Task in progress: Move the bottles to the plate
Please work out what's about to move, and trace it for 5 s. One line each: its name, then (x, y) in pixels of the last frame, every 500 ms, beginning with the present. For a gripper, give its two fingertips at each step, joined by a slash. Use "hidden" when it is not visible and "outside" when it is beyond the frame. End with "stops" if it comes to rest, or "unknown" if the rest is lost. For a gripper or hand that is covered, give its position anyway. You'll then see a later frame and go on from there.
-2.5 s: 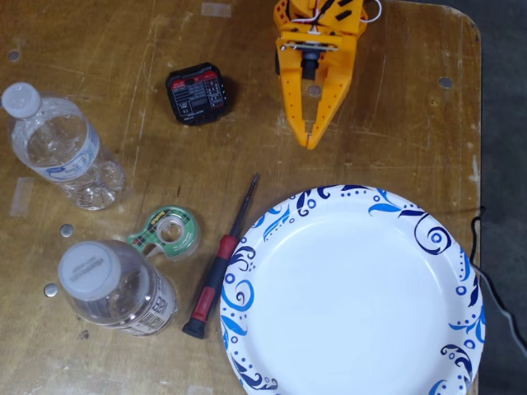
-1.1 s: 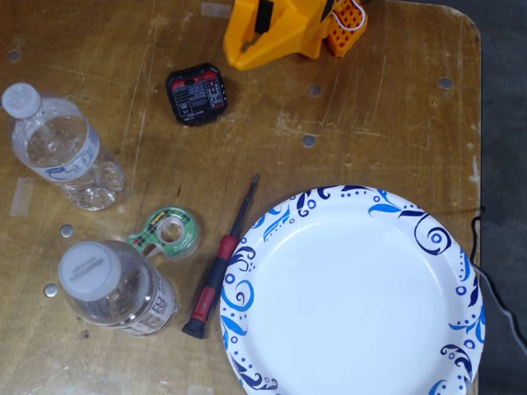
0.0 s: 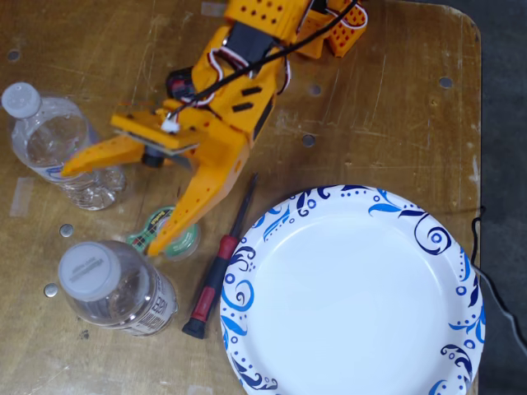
wide-capped Vitaminwater bottle: (120, 289) (120, 289) (120, 289) (119, 289) (115, 289) (114, 287) (167, 274) (256, 252) (346, 231) (397, 225) (405, 232)
gripper: (148, 246)/(87, 224) (132, 310)/(70, 285) (118, 318)/(58, 292) (105, 315)/(57, 292) (86, 313)/(57, 296) (84, 311)/(53, 293) (58, 277)/(36, 263) (108, 261)/(77, 251) (352, 234)/(308, 240) (436, 238)/(394, 248) (454, 239)/(413, 252)

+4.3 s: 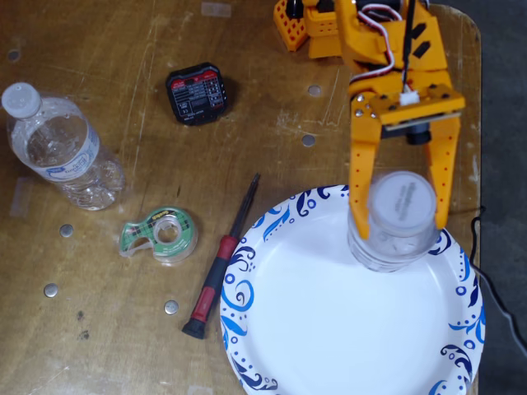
wide-capped Vitaminwater bottle: (394, 222) (402, 229) (402, 237) (395, 243) (395, 245) (397, 246) stops
gripper: (435, 235)/(392, 245) (452, 239)/(410, 252) (445, 240)/(406, 251) (451, 248)/(412, 260) (453, 238)/(399, 257) (475, 170)/(382, 214) (229, 54)/(170, 60) (59, 67)/(30, 49) (2, 132)/outside outside outside

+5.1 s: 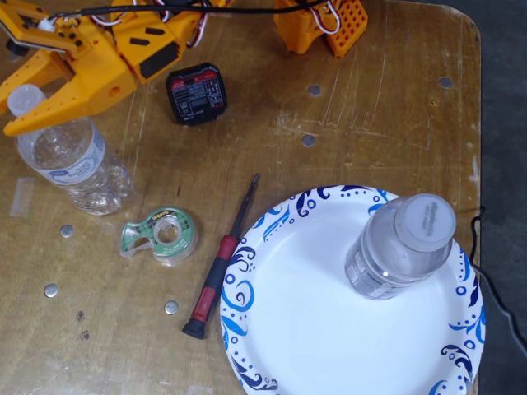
clear water bottle with blue label: (71, 153) (53, 155) (236, 251) (283, 251) (294, 248) (305, 257) (315, 254) (311, 254) (311, 256) stops
gripper: outside outside (174, 217)/(157, 216) (295, 239)/(275, 240) (320, 274)/(303, 274) (316, 278)/(300, 278) (334, 283)/(318, 283) (329, 280)/(313, 280) (329, 277)/(313, 278) (329, 279)/(279, 280) (370, 221)/(318, 232)

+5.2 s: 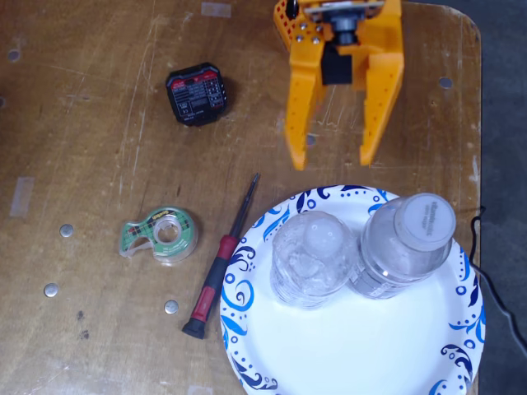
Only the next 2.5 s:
gripper: (361, 173)/(318, 183) (355, 107)/(355, 107) (312, 101)/(312, 101) (288, 146)/(288, 146) (297, 151)/(297, 151) (299, 151)/(299, 151)

